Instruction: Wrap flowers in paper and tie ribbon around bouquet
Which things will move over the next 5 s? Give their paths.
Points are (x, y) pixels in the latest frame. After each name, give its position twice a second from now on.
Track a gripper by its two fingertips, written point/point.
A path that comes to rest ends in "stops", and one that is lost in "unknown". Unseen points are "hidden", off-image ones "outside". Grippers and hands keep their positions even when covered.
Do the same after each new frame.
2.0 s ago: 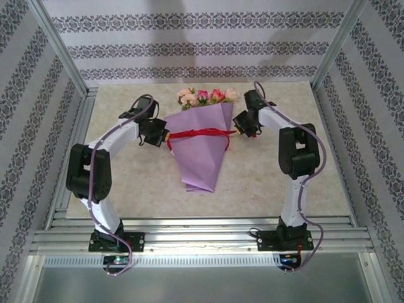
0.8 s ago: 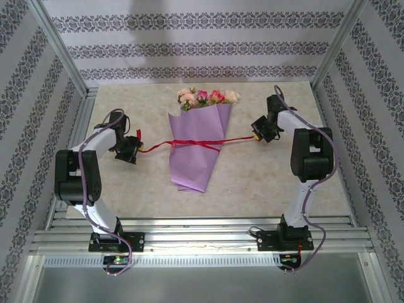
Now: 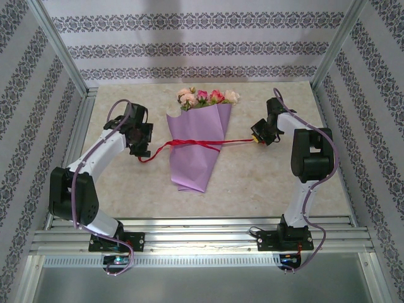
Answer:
flower bouquet in purple paper: (200, 136) (200, 136) (200, 136) (200, 136) (200, 136) (202, 136) (204, 136) (205, 136) (206, 137) (208, 131) (206, 132)
red ribbon: (196, 143) (196, 143) (198, 144) (198, 144) (199, 144) (201, 144) (202, 145) (203, 145) (204, 145) (212, 144) (210, 144)
robot's left gripper: (149, 151)/(151, 133) (165, 152)/(166, 141) (170, 143)/(170, 143) (170, 145)/(170, 145) (171, 145)/(171, 145) (171, 145)/(171, 145) (170, 143)/(170, 143) (170, 145)/(170, 145) (167, 143)/(167, 143) (152, 145)/(152, 145) (146, 145)/(146, 145)
robot's right gripper: (255, 138)/(255, 138) (255, 138)/(255, 138) (250, 136)/(253, 141) (230, 141)/(233, 148) (222, 141)/(224, 148) (223, 146)/(223, 146) (228, 143)/(228, 144) (230, 143)/(230, 144) (241, 141)/(241, 142) (275, 144)/(275, 145) (277, 144)/(277, 144)

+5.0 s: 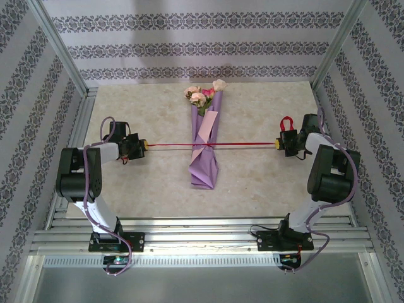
flower bouquet in purple paper: (206, 132) (214, 135) (214, 135) (214, 135) (215, 134) (215, 134) (214, 133) (214, 129) (213, 127) (212, 125) (209, 124)
robot's left gripper: (146, 145)/(146, 145) (149, 159)/(149, 147) (186, 152)/(188, 141) (194, 154)/(195, 146) (197, 146)/(197, 146) (197, 146)/(197, 146) (197, 146)/(197, 145) (181, 142)/(181, 142) (176, 138)/(176, 138) (171, 136)/(171, 136) (165, 135)/(165, 135)
robot's right gripper: (277, 144)/(277, 144) (277, 142)/(277, 142) (277, 143)/(277, 144) (277, 144)/(277, 144) (270, 141)/(271, 151) (238, 141)/(238, 152) (233, 141)/(233, 144) (248, 139)/(248, 139) (251, 138)/(251, 139) (257, 136)/(257, 136) (260, 134)/(260, 135)

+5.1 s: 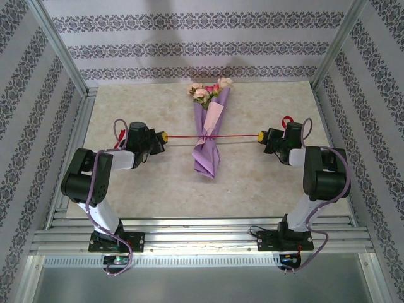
flower bouquet in purple paper: (209, 124) (210, 126) (212, 128) (207, 136) (209, 136) (209, 136) (209, 136) (209, 136) (209, 136) (209, 134) (207, 131)
red ribbon: (210, 136) (210, 138) (210, 138) (207, 147) (207, 148) (208, 148) (208, 148) (208, 148) (209, 147) (208, 145) (207, 142)
robot's left gripper: (165, 135)/(165, 135) (170, 131)/(170, 131) (168, 137)/(168, 137) (157, 146)/(157, 145) (168, 153)/(168, 140) (190, 154)/(191, 148) (193, 150)/(193, 150) (194, 150)/(194, 150) (194, 149)/(194, 149) (188, 148)/(188, 147) (182, 142)/(182, 142)
robot's right gripper: (260, 134)/(260, 135) (260, 134)/(260, 134) (268, 141)/(268, 141) (275, 145)/(275, 145) (276, 150)/(276, 150) (276, 152)/(276, 152) (251, 140)/(251, 155) (224, 145)/(224, 156) (224, 145)/(224, 146) (234, 140)/(234, 140) (241, 135)/(241, 135)

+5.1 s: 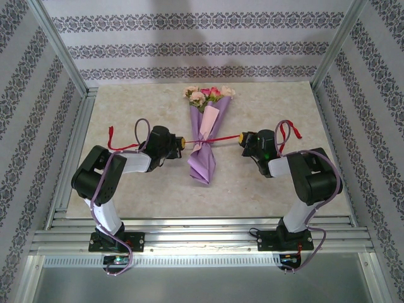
red ribbon: (206, 141) (205, 145) (206, 146) (206, 147) (206, 147) (208, 146) (211, 144) (215, 142) (220, 146) (226, 150) (230, 152)
robot's left gripper: (183, 141)/(183, 141) (182, 146)/(182, 146) (176, 149)/(176, 143) (164, 147)/(167, 134) (158, 157)/(161, 147) (160, 154)/(162, 144) (164, 146)/(164, 146) (177, 133)/(177, 133) (194, 137)/(194, 137) (201, 128)/(201, 128) (206, 125)/(206, 125)
robot's right gripper: (242, 135)/(242, 135) (251, 133)/(251, 133) (251, 140)/(251, 140) (251, 141)/(251, 141) (251, 141)/(251, 141) (251, 140)/(251, 140) (250, 141)/(250, 141) (243, 142)/(243, 142) (238, 157)/(238, 157) (235, 158)/(240, 167) (282, 123)/(287, 132)

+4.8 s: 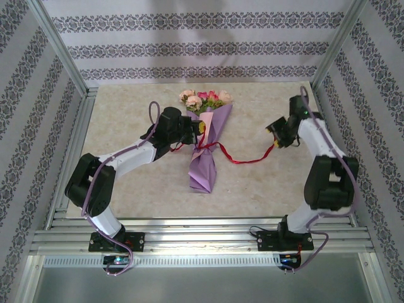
red ribbon: (230, 152) (231, 152) (232, 152) (231, 152) (224, 145) (210, 138) (194, 141) (180, 143) (178, 154) stops
robot's left gripper: (204, 125)/(204, 125) (206, 127)/(206, 127) (204, 132)/(204, 132) (204, 132)/(204, 132) (209, 132)/(209, 132) (206, 143)/(206, 143) (209, 149)/(209, 149) (213, 155)/(213, 155) (213, 154)/(213, 154) (201, 133)/(201, 133) (190, 128)/(190, 128)
robot's right gripper: (268, 133)/(274, 142) (291, 126)/(296, 136) (293, 123)/(292, 133) (290, 128)/(290, 129) (263, 102)/(263, 102) (199, 90)/(199, 90) (159, 98)/(159, 98) (137, 132)/(138, 132) (145, 125)/(154, 127) (206, 113)/(215, 116) (169, 159)/(181, 159)

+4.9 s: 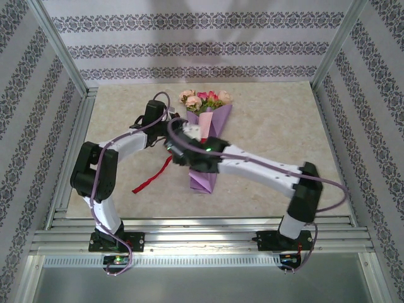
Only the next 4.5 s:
red ribbon: (177, 155) (183, 153) (186, 152) (190, 148) (191, 149) (196, 148) (200, 149) (200, 149) (205, 150) (212, 155)
robot's left gripper: (192, 128)/(192, 128) (184, 129)/(184, 129) (183, 128)/(183, 128) (183, 128)/(183, 127) (187, 127)/(187, 127) (187, 127)/(187, 127) (188, 130)/(188, 130) (189, 129)/(189, 129) (191, 129)/(191, 129) (189, 132)/(189, 132)
robot's right gripper: (179, 152)/(190, 153) (157, 163)/(171, 165) (163, 163)/(171, 165) (168, 160)/(168, 160) (179, 153)/(180, 153) (218, 146)/(218, 146) (217, 152)/(217, 152) (215, 148)/(215, 148) (236, 146)/(236, 146) (244, 154)/(252, 157)

